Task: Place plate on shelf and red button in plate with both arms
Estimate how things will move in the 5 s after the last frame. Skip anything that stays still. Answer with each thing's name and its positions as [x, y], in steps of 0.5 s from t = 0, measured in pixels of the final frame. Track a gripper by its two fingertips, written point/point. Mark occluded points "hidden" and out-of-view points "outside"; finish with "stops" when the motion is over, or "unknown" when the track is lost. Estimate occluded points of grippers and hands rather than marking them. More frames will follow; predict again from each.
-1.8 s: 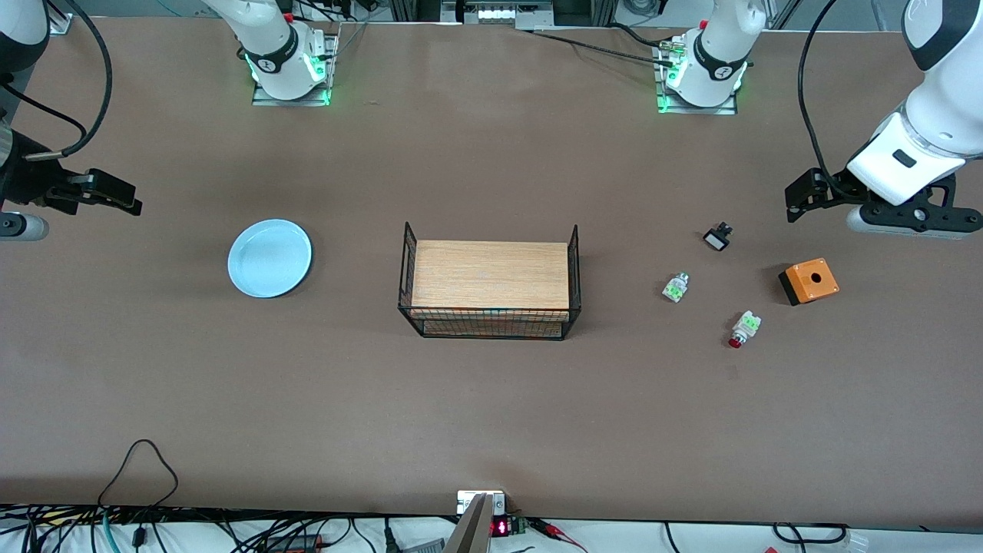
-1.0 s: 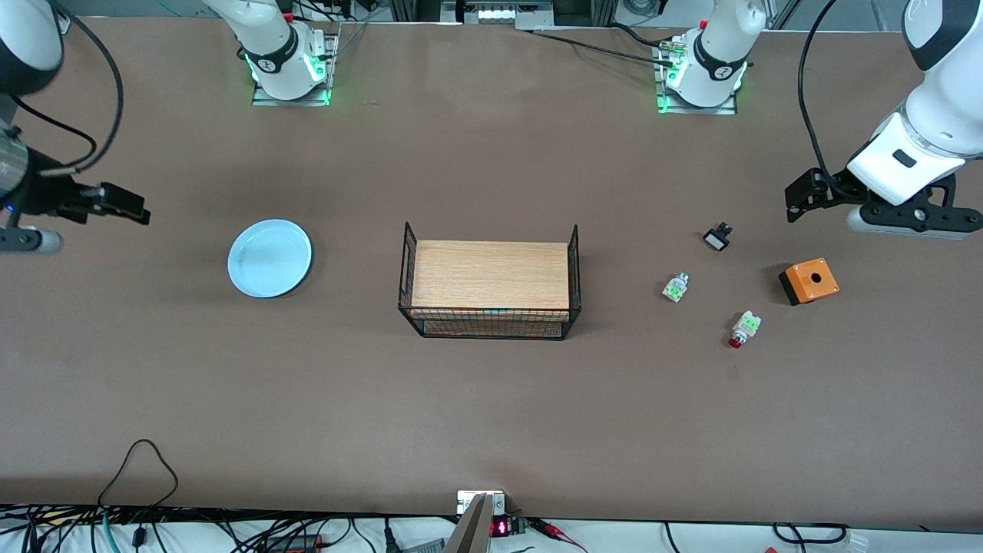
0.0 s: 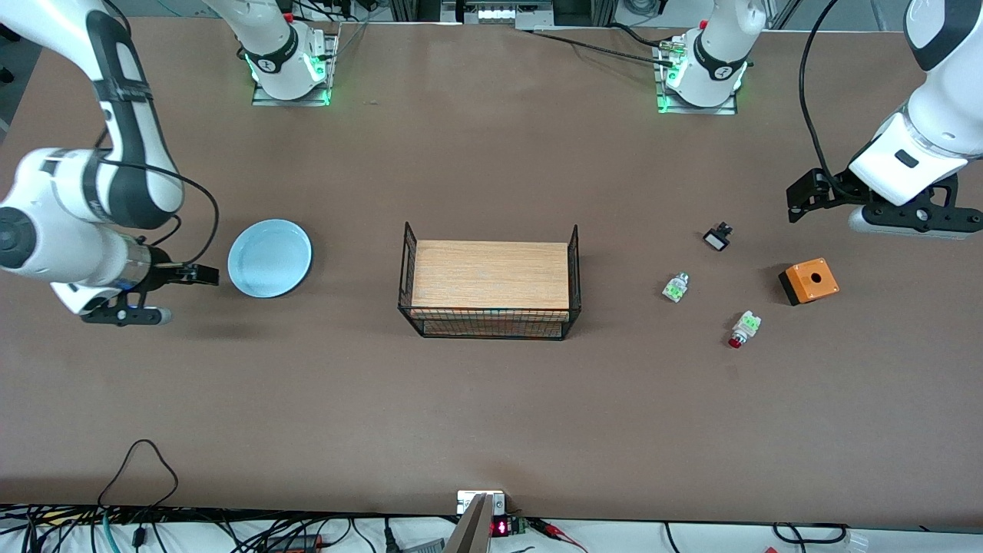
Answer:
light blue plate: [270, 258] [270, 258] [270, 258] [270, 258] [268, 257] [261, 252] [259, 246] [262, 241] [312, 229] [394, 222] [455, 227]
robot's right gripper: [168, 278]/[213, 280] [193, 267]/[233, 267] [203, 255]/[242, 255] [214, 254]/[242, 254] [226, 254]/[231, 254] [222, 247]/[223, 247] [203, 242]/[204, 242] [200, 234]/[201, 234] [262, 204]/[263, 205] [360, 180]/[361, 181] [427, 185]/[427, 187]

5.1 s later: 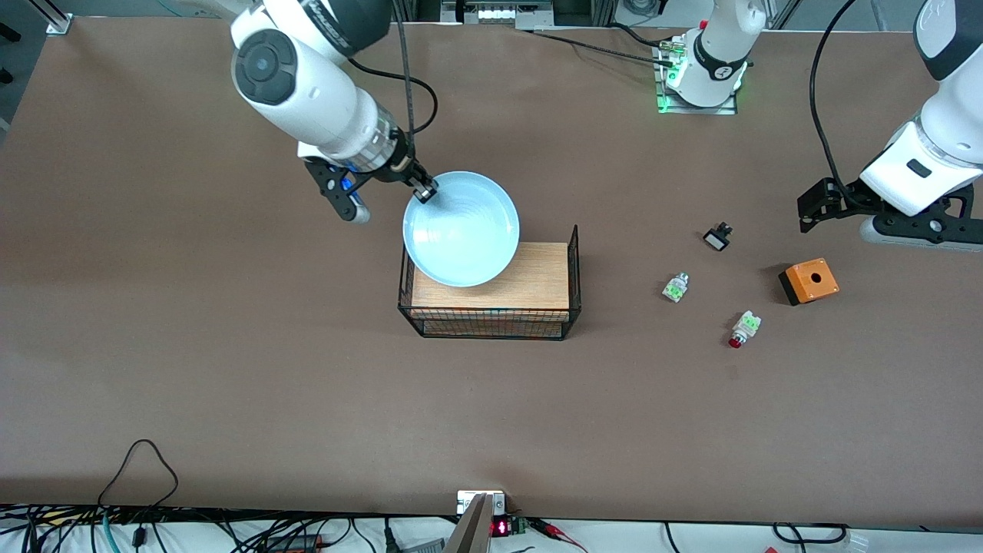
light blue plate: [461, 229] [477, 233] [483, 247] [486, 257] [488, 265] stops
robot's right gripper: [430, 186]/[431, 187] [447, 193]/[448, 194] [455, 206]/[455, 207] [458, 218]/[459, 219] [447, 227]/[453, 235] [433, 211]/[459, 241] [386, 184]/[426, 213] [261, 218]/[314, 233] [132, 242]/[190, 247] [82, 220]/[139, 223] [97, 217]/[153, 219]

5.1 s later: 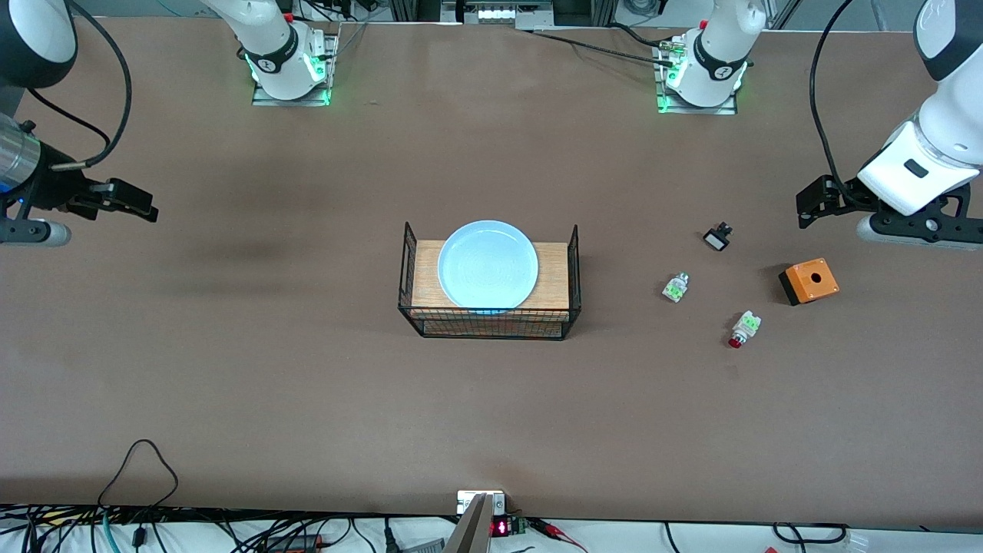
red push button: [745, 329] [745, 329] [745, 329] hidden hidden hidden hidden [653, 278] hidden hidden hidden
robot's left gripper: [803, 223]/[867, 229] [783, 253]/[837, 256] [757, 298]/[804, 312] [733, 314]/[773, 333] [730, 318]/[761, 333] [739, 325]/[756, 334] [709, 287]/[729, 298] [611, 245]/[632, 257] [510, 224]/[532, 232] [489, 250]/[509, 255] [488, 255]/[513, 263]

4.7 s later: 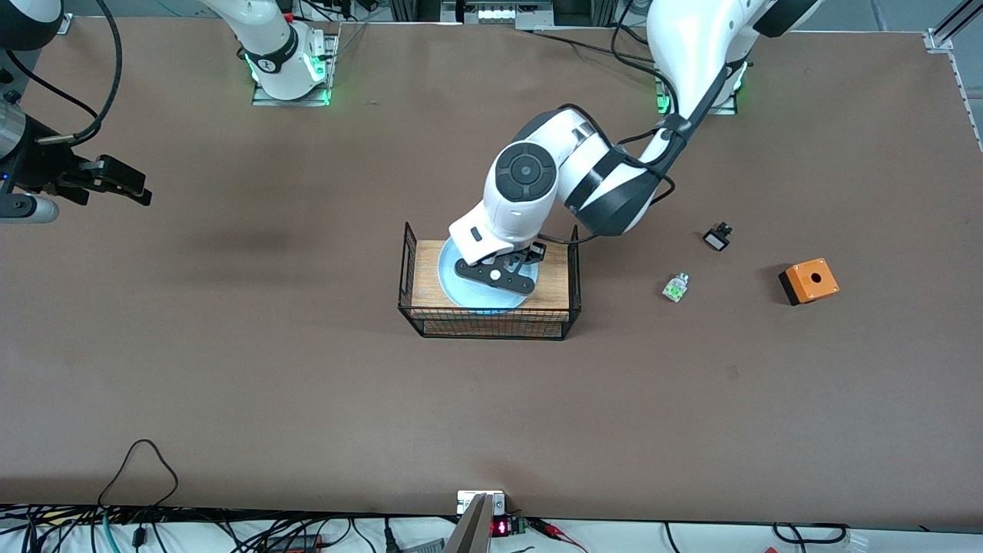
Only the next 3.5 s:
robot's left gripper: [490, 253]/[510, 259] [484, 256]/[522, 267] [567, 256]/[623, 262] [685, 241]/[747, 246] [793, 234]/[854, 235] [789, 197]/[852, 204] [797, 205]/[859, 211] [799, 206]/[861, 212]

